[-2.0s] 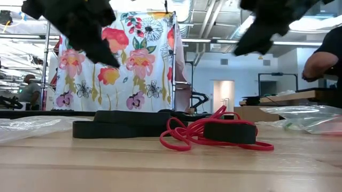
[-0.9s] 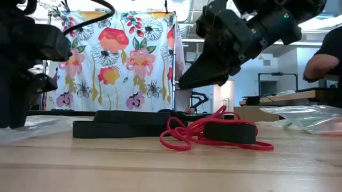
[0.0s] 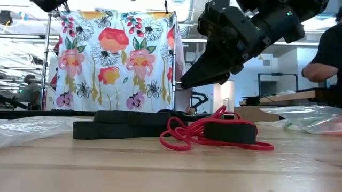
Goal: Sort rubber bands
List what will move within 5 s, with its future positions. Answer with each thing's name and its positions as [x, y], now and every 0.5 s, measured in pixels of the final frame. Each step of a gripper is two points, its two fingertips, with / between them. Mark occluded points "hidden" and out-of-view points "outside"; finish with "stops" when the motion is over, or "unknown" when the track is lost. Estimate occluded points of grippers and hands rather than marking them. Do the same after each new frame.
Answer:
clear zip bag: [40, 124] [40, 124] [40, 124] [40, 124] hidden [45, 122] [45, 122] [45, 122] [45, 122] [47, 121] [59, 111]
clear plastic bag: [32, 131] [32, 131] [29, 129] [30, 117] [38, 82] [25, 101] [30, 119] [33, 127] stops
robot's left gripper: outside [29, 79]/[26, 77] [52, 132]/[35, 136] [31, 135]/[30, 135] [44, 22]/[44, 22] outside [23, 80]/[13, 78] [34, 84]/[17, 85] [58, 93]/[51, 95] [41, 133]/[34, 134] [67, 101]/[66, 101]
robot's right gripper: [182, 82]/[182, 86] [186, 83]/[186, 88] [191, 91]/[190, 94] [192, 92]/[191, 95] [192, 92]/[191, 95] [194, 94]/[193, 98] [194, 95]/[194, 98] [198, 101]/[198, 103] [199, 101]/[198, 104] [201, 105]/[200, 107] [201, 105]/[201, 107]

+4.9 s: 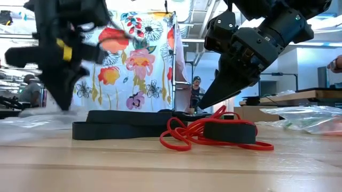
clear zip bag: [52, 117] [84, 90] [102, 77] [121, 15] [123, 24] [150, 55] [178, 60] [183, 59] [188, 59] [192, 59] [192, 60]
robot's left gripper: [64, 110]/[64, 111] [82, 73]/[82, 73] [94, 50]/[94, 50] outside outside [133, 27]/[133, 27] [168, 29]/[168, 29] [177, 22]/[177, 22] [181, 24]/[181, 24] [183, 25]/[183, 25] [183, 27]/[183, 27]
robot's right gripper: [201, 105]/[201, 107] [201, 105]/[201, 107] [210, 56]/[209, 61] [231, 61]/[230, 63] [225, 64]/[226, 66] [227, 22]/[224, 32] [217, 11]/[216, 23] [196, 17]/[195, 29] [192, 21]/[192, 33] [193, 18]/[193, 31] [193, 15]/[193, 30]

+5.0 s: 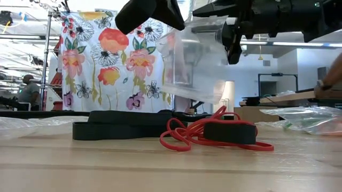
clear zip bag: [192, 60] [202, 80] [211, 100] [218, 116] [218, 116] [219, 116] [218, 116] [218, 113] [216, 96] [216, 76] [201, 74]
robot's left gripper: [183, 27]/[183, 27] [184, 29]/[184, 29] [183, 33]/[183, 37] [148, 64]/[147, 66] [190, 93]/[188, 95] [212, 100]/[211, 104] [202, 90]/[204, 102] [198, 112]/[196, 125] [198, 110]/[198, 113] [194, 52]/[194, 52] [172, 59]/[172, 60]
robot's right gripper: [193, 15]/[193, 30] [193, 22]/[193, 26] [193, 22]/[193, 22] [236, 35]/[236, 35] [238, 56]/[238, 59] [241, 54]/[241, 57] [241, 54]/[241, 57] [241, 54]/[240, 57] [241, 55]/[241, 58] [229, 19]/[228, 23] [212, 4]/[211, 8]

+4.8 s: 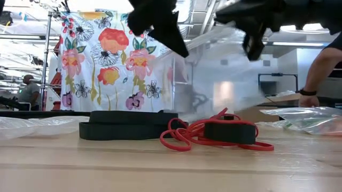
clear zip bag: [206, 74] [194, 75] [189, 75] [195, 74] [203, 70] [215, 65] [246, 57] [243, 60] [221, 63] [209, 28] [209, 31]
robot's left gripper: [186, 54]/[186, 55] [168, 58]/[168, 58] [168, 57]/[168, 57] [177, 52]/[177, 52] [178, 51]/[178, 51] [172, 48]/[172, 54] [145, 50]/[143, 63] [85, 30]/[92, 26] outside [158, 4]/outside [173, 4]/outside
robot's right gripper: [216, 15]/[215, 19] [217, 29]/[216, 32] [224, 23]/[218, 33] [222, 25]/[216, 37] [220, 35]/[220, 35] [230, 22]/[230, 22] [262, 6]/[262, 6] [267, 24]/[267, 24] [243, 24]/[243, 24] outside outside

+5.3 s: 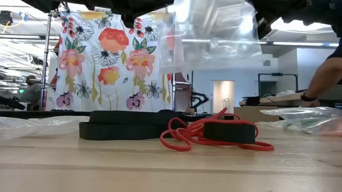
clear zip bag: [209, 33] [199, 33] [197, 35] [192, 45] [188, 54] stops
robot's left gripper: outside outside [174, 2]/[174, 2] [168, 18]/[168, 18] [170, 21]/[170, 21] [168, 23]/[168, 23] [167, 21]/[167, 21] [168, 22]/[168, 22] [167, 23]/[167, 23] [166, 25]/[166, 25] [167, 23]/[167, 23]
robot's right gripper: outside [221, 12]/[221, 12] [221, 14]/[218, 21] outside/[226, 13] [196, 2]/[195, 18] [181, 3]/[182, 17] [184, 10]/[186, 22] [186, 12]/[187, 24] [186, 12]/[187, 24] [186, 16]/[188, 26] [186, 17]/[188, 27]

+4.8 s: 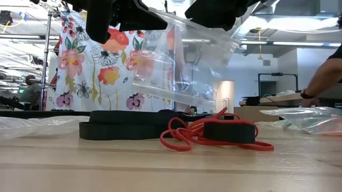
clear zip bag: [186, 59] [189, 51] [190, 52] [192, 56] [196, 63] [199, 65] [200, 68] [203, 66] [203, 66] [197, 74] [198, 78]
robot's left gripper: [166, 25]/[166, 25] [174, 8]/[174, 8] [177, 13]/[177, 13] [175, 28]/[174, 28] [177, 15]/outside [191, 35]/[203, 25] [179, 41]/[189, 37] [179, 43]/[184, 42] [184, 41]/[184, 41] [175, 50]/[175, 50] [176, 52]/[176, 52]
robot's right gripper: [186, 16]/[188, 26] [186, 18]/[188, 28] [187, 22]/[188, 25] [188, 22]/[188, 22] [192, 37]/[192, 37] [194, 41]/[194, 41] [196, 41]/[196, 41] [193, 40]/[193, 40] [186, 38]/[188, 41] [185, 22]/[190, 29] [238, 24]/[238, 30]

